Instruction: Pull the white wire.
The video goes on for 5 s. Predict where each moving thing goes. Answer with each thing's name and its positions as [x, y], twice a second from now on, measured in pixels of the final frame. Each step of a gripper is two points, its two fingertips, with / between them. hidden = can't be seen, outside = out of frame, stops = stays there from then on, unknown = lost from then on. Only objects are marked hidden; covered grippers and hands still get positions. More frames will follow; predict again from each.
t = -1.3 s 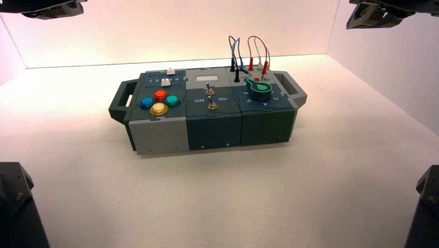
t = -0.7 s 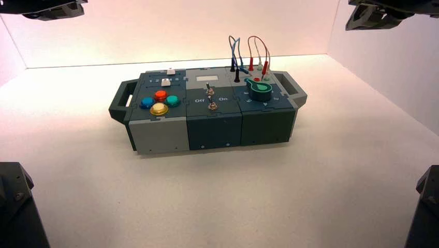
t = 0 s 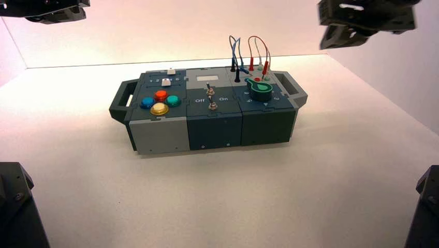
robot's right gripper: [328, 43]/[328, 43] [302, 51]/[302, 51] [287, 65]/[287, 65] [268, 66]/[279, 65] [264, 56]/[276, 54] [267, 57]/[280, 54] [274, 57]/[275, 57] [275, 54]/[277, 54] [274, 42]/[276, 42] [274, 42]/[275, 42] [267, 34]/[285, 31]

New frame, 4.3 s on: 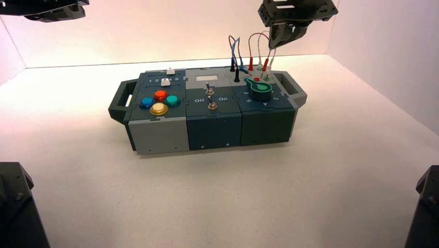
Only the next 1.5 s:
white wire: [267, 51] [268, 54] [268, 58] [269, 61]
robot's right gripper: [274, 42]/[275, 42] [266, 38]/[283, 36] [270, 38]/[287, 35] [293, 30]/[311, 28]

